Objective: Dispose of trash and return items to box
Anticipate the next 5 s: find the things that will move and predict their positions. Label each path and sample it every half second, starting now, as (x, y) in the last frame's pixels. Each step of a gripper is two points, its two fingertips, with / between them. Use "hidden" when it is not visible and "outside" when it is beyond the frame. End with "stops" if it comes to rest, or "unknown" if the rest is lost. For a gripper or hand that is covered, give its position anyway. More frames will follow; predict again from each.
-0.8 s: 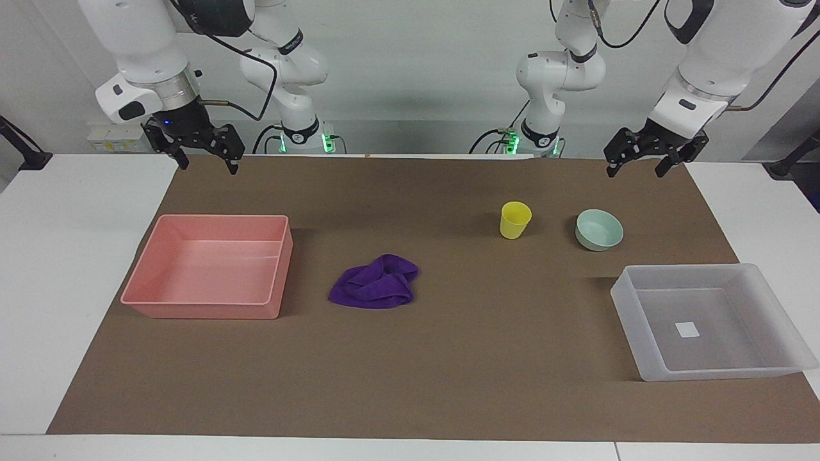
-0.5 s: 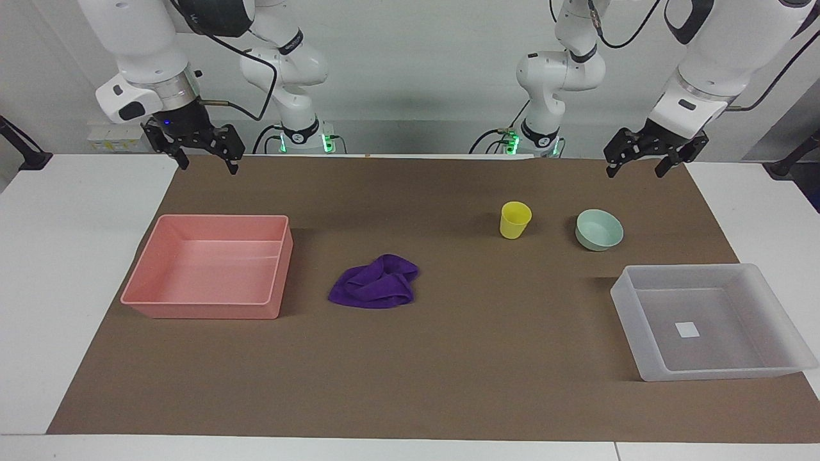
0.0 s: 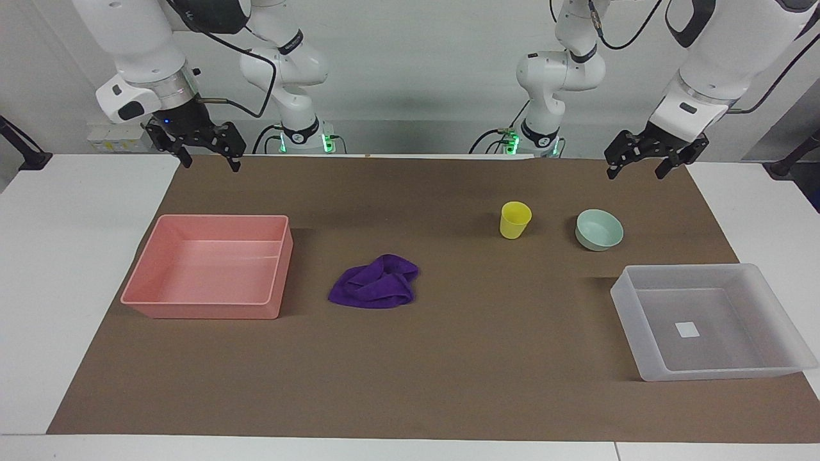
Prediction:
purple cloth: (374, 282) (374, 282) (374, 282) (373, 283) (372, 284) (371, 282) (371, 274) (345, 250) (282, 227) (205, 233) (215, 250)
pale green bowl: (598, 229) (598, 229) (598, 229) (598, 229) (598, 229) (613, 221) (659, 221) (693, 275) (701, 312) (691, 322) (689, 321)
robot's left gripper: (614, 175)/(659, 174) (634, 182)/(675, 178) (638, 206)/(672, 205) (602, 221)/(633, 221) (605, 229)/(611, 229) (627, 217)/(628, 217) (678, 213)/(680, 213) (721, 280)/(722, 279) (715, 308)/(716, 308) (703, 314)/(720, 307) (652, 257)/(688, 252)
robot's right gripper: (190, 164)/(235, 168) (229, 194)/(274, 194) (330, 272)/(370, 268) (371, 292)/(407, 286) (371, 300)/(404, 292) (384, 299)/(390, 297) (376, 279)/(378, 279) (342, 245)/(345, 245) (242, 218)/(245, 218) (180, 231)/(183, 231) (207, 260)/(210, 260)

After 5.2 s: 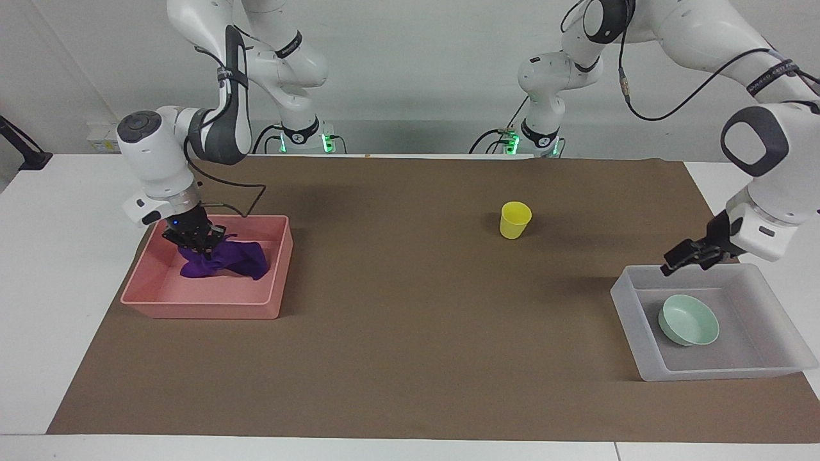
yellow cup: (515, 219) (515, 219) (515, 219) (522, 221) (613, 225) (702, 277) (703, 296) (689, 308) stops
robot's left gripper: (602, 220)/(639, 217) (526, 209)/(559, 211) (512, 219)/(539, 221) (531, 226)/(532, 226) (625, 222)/(626, 222) (720, 269)/(721, 269) (708, 301)/(709, 301) (700, 307)/(713, 302) (696, 274)/(731, 266) (642, 219)/(682, 211) (630, 187)/(672, 184)
robot's right gripper: (206, 265)/(217, 265) (193, 252)/(231, 256) (221, 220)/(262, 225) (194, 167)/(239, 173) (187, 138)/(233, 144) (192, 145)/(238, 149) stops

